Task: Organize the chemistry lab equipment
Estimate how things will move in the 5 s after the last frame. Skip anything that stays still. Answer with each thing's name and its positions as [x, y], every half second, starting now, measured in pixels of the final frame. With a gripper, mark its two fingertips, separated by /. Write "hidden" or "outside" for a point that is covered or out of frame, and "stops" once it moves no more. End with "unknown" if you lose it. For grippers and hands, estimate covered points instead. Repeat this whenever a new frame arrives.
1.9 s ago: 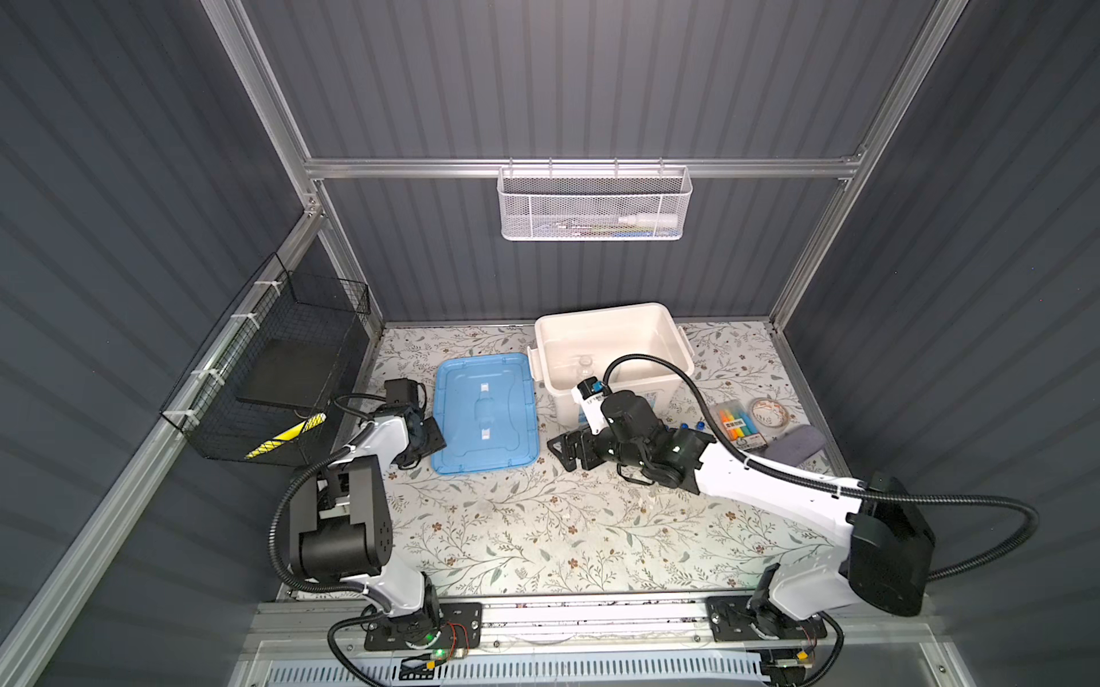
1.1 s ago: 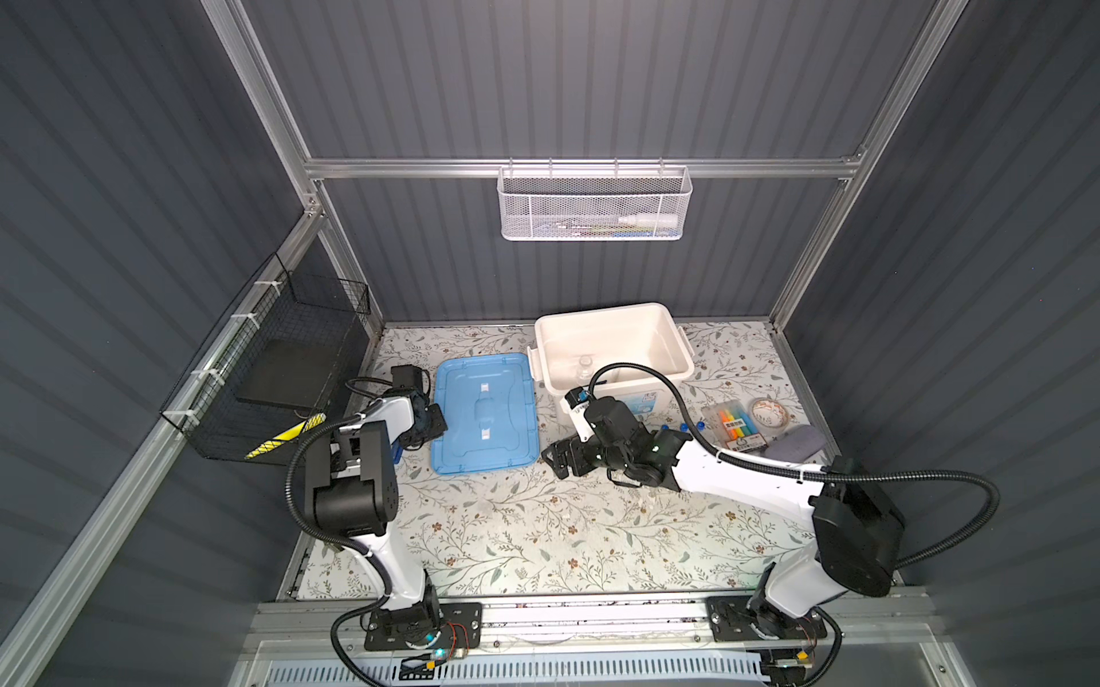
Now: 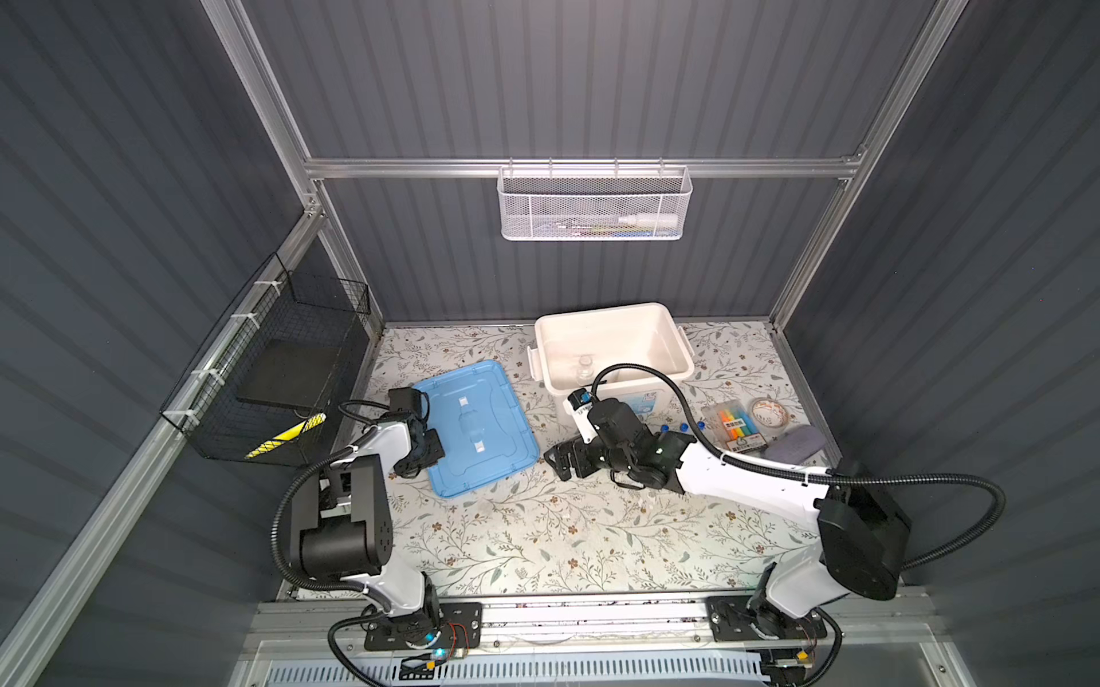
blue plastic lid: [476, 428] [476, 426] [476, 424] [476, 422] [475, 417] [473, 410] [469, 396] [467, 381] [482, 366] [516, 356] [548, 352]
robot's left gripper: [421, 462]/[428, 459] [419, 463]/[432, 458] [428, 459]/[429, 458] [429, 451]/[430, 451] [425, 443]/[425, 442] [422, 436]/[423, 436] [415, 423]/[416, 422] [412, 412]/[413, 411] [420, 395]/[421, 395] [462, 384]/[463, 384] [496, 377]/[496, 377]
robot's right gripper: [545, 456]/[580, 439] [545, 456]/[580, 439] [545, 457]/[581, 441] [552, 451]/[587, 435] [554, 448]/[590, 433] [555, 445]/[591, 430] [557, 440]/[592, 426] [556, 434]/[591, 421] [570, 399]/[599, 391] [578, 376]/[604, 372] [590, 356]/[606, 359]

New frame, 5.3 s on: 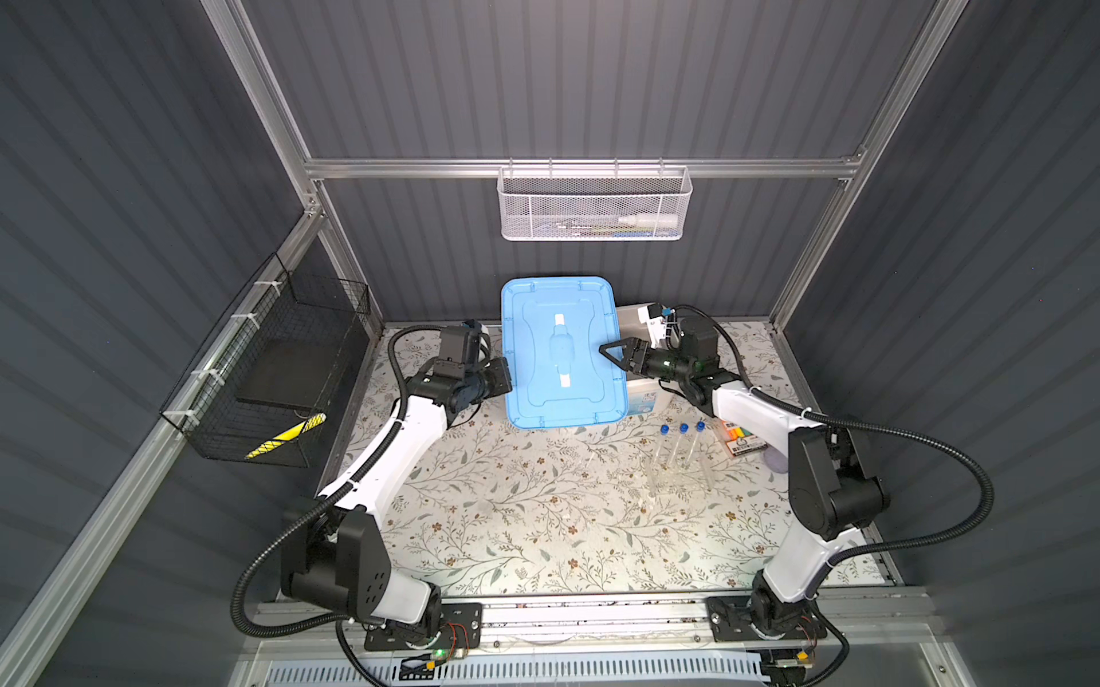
blue plastic lid: [564, 352] [575, 343] [586, 335] [614, 319] [645, 304] [653, 299] [619, 307] [620, 310] [622, 318] stops
robot's left gripper: [506, 375]/[507, 375] [519, 368]/[520, 367] [534, 365]/[534, 364] [527, 354]/[551, 348] [513, 323]/[553, 314] [537, 286]/[568, 272] [541, 276]/[560, 253] [552, 299]/[566, 274] [556, 304]/[566, 284] [559, 311]/[565, 300] [561, 328]/[563, 321]
robot's right gripper: [598, 349]/[610, 354] [611, 343]/[616, 347] [625, 336]/[627, 338] [645, 337]/[647, 338] [694, 315]/[700, 314] [686, 317]/[693, 312] [656, 331]/[660, 326] [645, 329]/[649, 324] [635, 338]/[638, 332] [634, 347]/[638, 340] [634, 365]/[643, 346]

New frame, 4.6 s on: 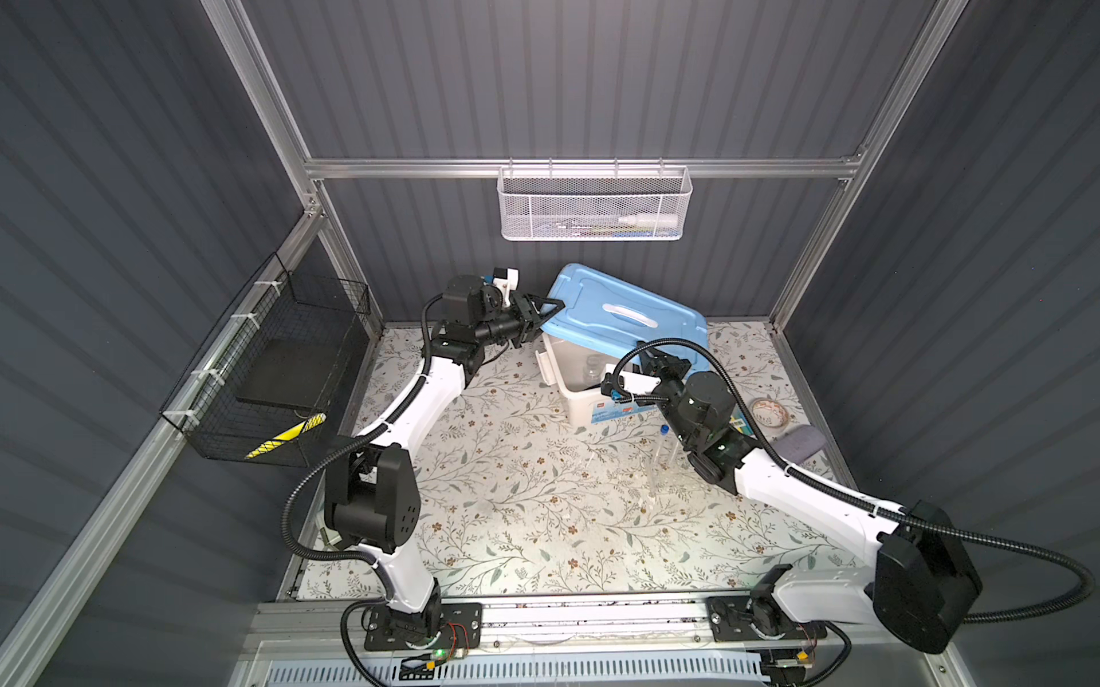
blue plastic lid: [626, 318] [627, 325] [624, 329] [625, 329] [623, 328] [621, 329] [621, 331] [621, 333] [621, 336] stops
robot's left gripper: [560, 314]/[564, 305] [560, 333]/[563, 326] [561, 339]/[563, 332] [569, 340]/[571, 335] [565, 344]/[567, 338] [573, 345]/[575, 340] [571, 351]/[573, 346] [575, 354]/[577, 349] [573, 358]/[575, 353] [571, 362]/[573, 357] [568, 370]/[571, 364]
robot's right gripper: [634, 350]/[638, 341] [636, 368]/[647, 347] [646, 375]/[661, 348] [657, 380]/[675, 354] [657, 378]/[677, 351] [664, 377]/[688, 351] [663, 376]/[688, 352] [664, 377]/[691, 353] [680, 369]/[712, 352] [685, 362]/[713, 358] [681, 357]/[701, 359]

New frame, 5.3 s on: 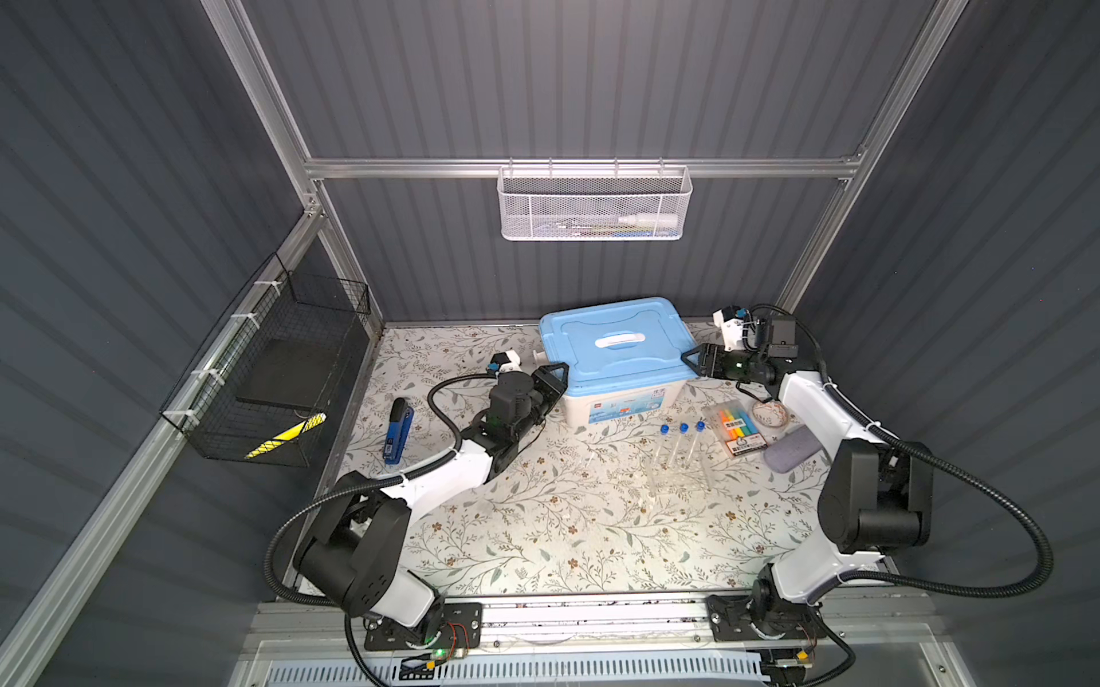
blue plastic lid: [621, 345] [619, 345] [619, 345] [602, 349] stops
white plastic storage bin: [619, 361] [619, 361] [619, 361] [602, 366] stops
robot's left gripper: [558, 378]/[566, 365] [544, 383]/[561, 365] [549, 380]/[567, 364] [535, 379]/[551, 365] [520, 383]/[542, 366] [487, 358]/[518, 339] [503, 362]/[525, 344] [511, 355]/[527, 335] stops
robot's right gripper: [681, 357]/[698, 359] [677, 352]/[695, 354] [676, 351]/[692, 353] [657, 364]/[673, 366] [649, 376]/[668, 381] [668, 360]/[693, 367] [675, 356]/[695, 371] [672, 346]/[684, 362] [671, 344]/[682, 361] stops

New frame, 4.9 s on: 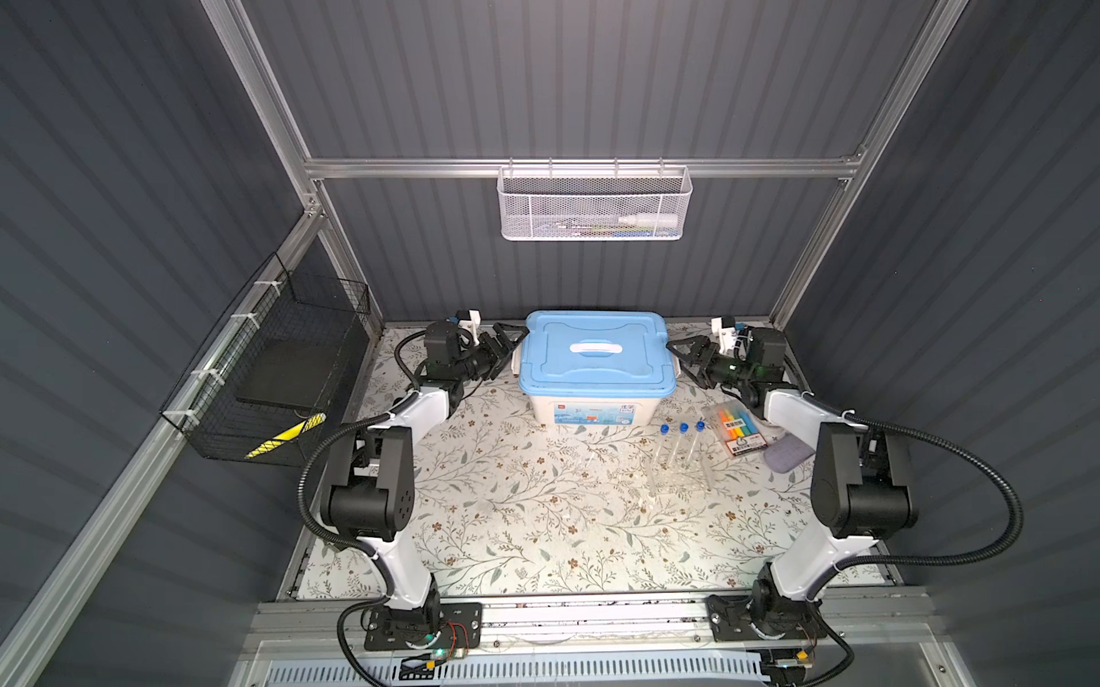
robot's left gripper: [515, 352]/[529, 330] [516, 350]/[531, 328] [527, 345]/[541, 325] [531, 346]/[546, 325] [533, 344]/[550, 324] [541, 343]/[559, 324] stops
robot's right gripper: [665, 345]/[675, 362] [666, 344]/[676, 362] [666, 337]/[676, 353] [666, 335]/[676, 351] [662, 335]/[674, 350] [657, 333]/[672, 347] [656, 332]/[672, 346] [654, 331]/[670, 344] [651, 330]/[667, 343] [648, 328]/[665, 342] [659, 333]/[680, 346]

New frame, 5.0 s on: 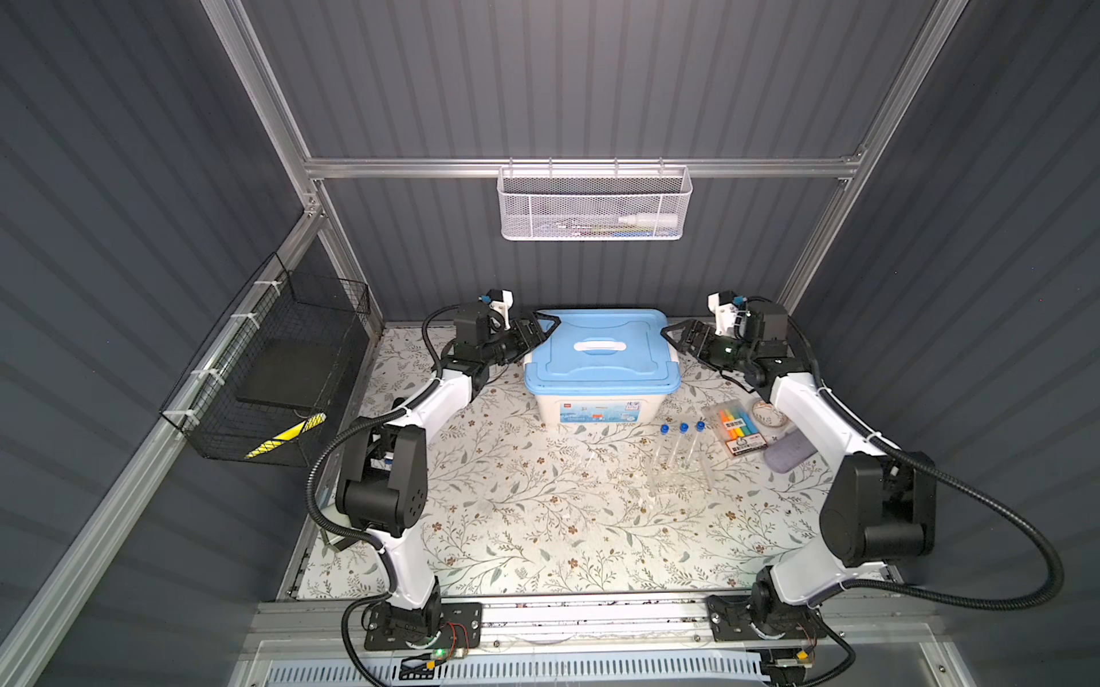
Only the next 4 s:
robot's left gripper: [539, 338]/[560, 321] [503, 348]/[536, 337] [430, 397]/[470, 383] [419, 420]/[460, 408] [412, 423]/[453, 410] [408, 427]/[449, 414] [410, 423]/[451, 413] [421, 422]/[461, 416] [420, 423]/[461, 416]
robot's right gripper: [661, 332]/[683, 345] [699, 348]/[730, 357] [748, 377]/[786, 392] [753, 406]/[791, 421] [738, 408]/[777, 420] [728, 406]/[770, 415] [719, 410]/[760, 416] [717, 402]/[758, 407] [715, 404]/[756, 408]

